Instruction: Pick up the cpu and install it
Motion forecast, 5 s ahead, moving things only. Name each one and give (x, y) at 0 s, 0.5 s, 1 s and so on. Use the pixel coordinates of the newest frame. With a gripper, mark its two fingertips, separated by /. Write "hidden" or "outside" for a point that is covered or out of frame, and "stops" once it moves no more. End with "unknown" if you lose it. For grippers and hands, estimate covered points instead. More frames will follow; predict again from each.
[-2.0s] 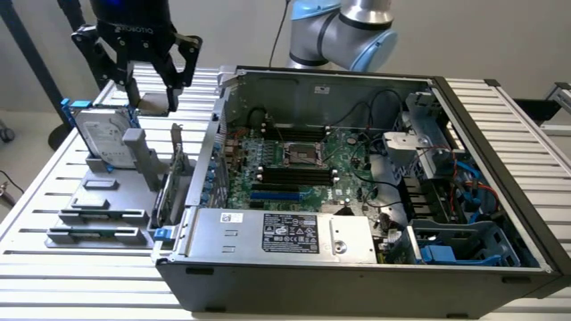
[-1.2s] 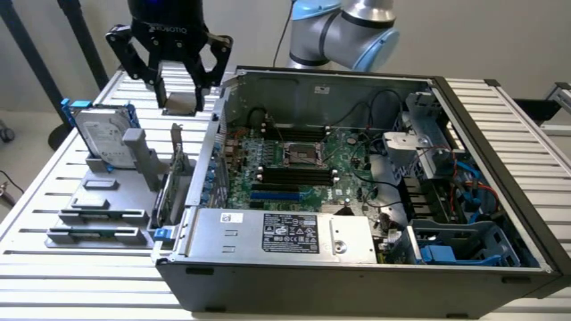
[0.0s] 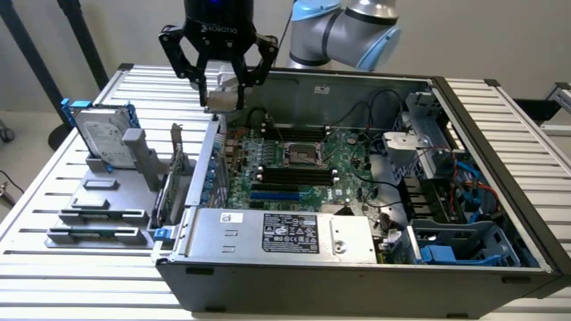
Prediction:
square silver CPU chip: (221, 103) (239, 103) (254, 104) (266, 104) (279, 105) (292, 106) (302, 106) (304, 107) (306, 108) stops
gripper: (237, 106)/(206, 104) (253, 107)/(223, 104) (269, 108)/(239, 105) (283, 108)/(255, 106) (297, 109)/(269, 107) (307, 110)/(281, 108) (314, 110)/(289, 108) (318, 110)/(293, 108) (319, 112)/(295, 110) stops

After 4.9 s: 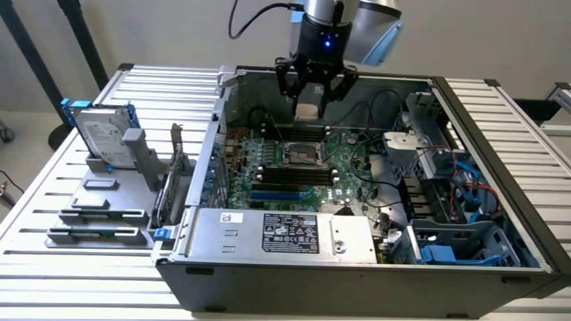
gripper: (318, 115)/(295, 113) (317, 118)/(294, 116) (317, 118)/(294, 116) (317, 118)/(294, 116) (317, 118)/(294, 116) (317, 119)/(294, 116) (317, 121)/(294, 117) (316, 123)/(294, 117) (316, 125)/(294, 118) stops

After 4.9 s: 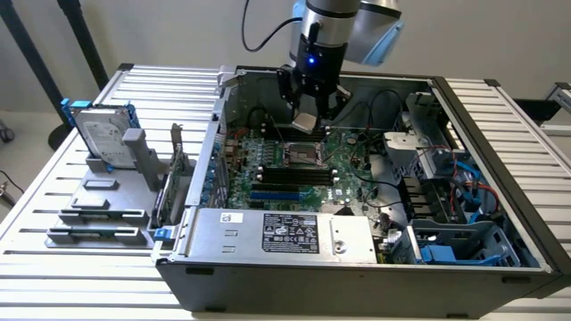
gripper: (315, 129)/(295, 120) (315, 131)/(296, 121) (314, 132)/(296, 121) (314, 134)/(297, 122) (313, 135)/(298, 122) (313, 136)/(299, 122) (313, 137)/(299, 124) (313, 138)/(299, 125) stops

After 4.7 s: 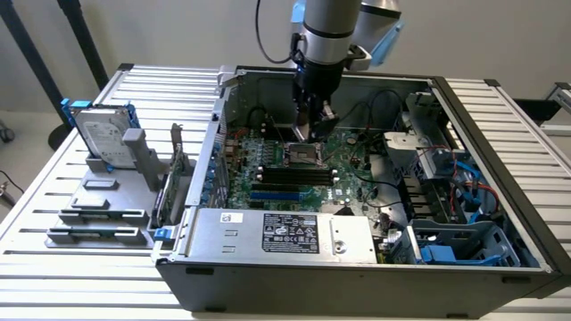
square silver CPU chip: (305, 133) (306, 134) (306, 135) (307, 136) (306, 138) (306, 140) (305, 142) stops
gripper: (311, 141)/(302, 126) (311, 143)/(303, 127) (310, 144)/(305, 128) (310, 145)/(306, 129) (309, 146)/(307, 130) (308, 148)/(306, 132) (306, 151)/(304, 134) (304, 152)/(302, 136) stops

